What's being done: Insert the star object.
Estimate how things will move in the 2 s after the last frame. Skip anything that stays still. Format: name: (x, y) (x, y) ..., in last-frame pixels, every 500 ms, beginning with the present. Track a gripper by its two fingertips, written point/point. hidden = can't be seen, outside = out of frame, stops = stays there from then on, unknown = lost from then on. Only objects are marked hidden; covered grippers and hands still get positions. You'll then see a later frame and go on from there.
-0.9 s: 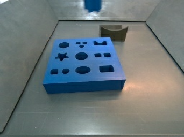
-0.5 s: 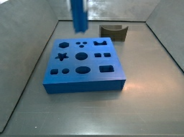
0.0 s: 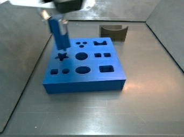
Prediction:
blue star peg: (60, 33) (57, 38) (57, 42) (59, 49) (61, 56)
robot gripper: (52, 31)/(64, 35) (49, 37)/(60, 41) (49, 41)/(59, 46) (51, 47)/(60, 52) (53, 53)/(62, 58)

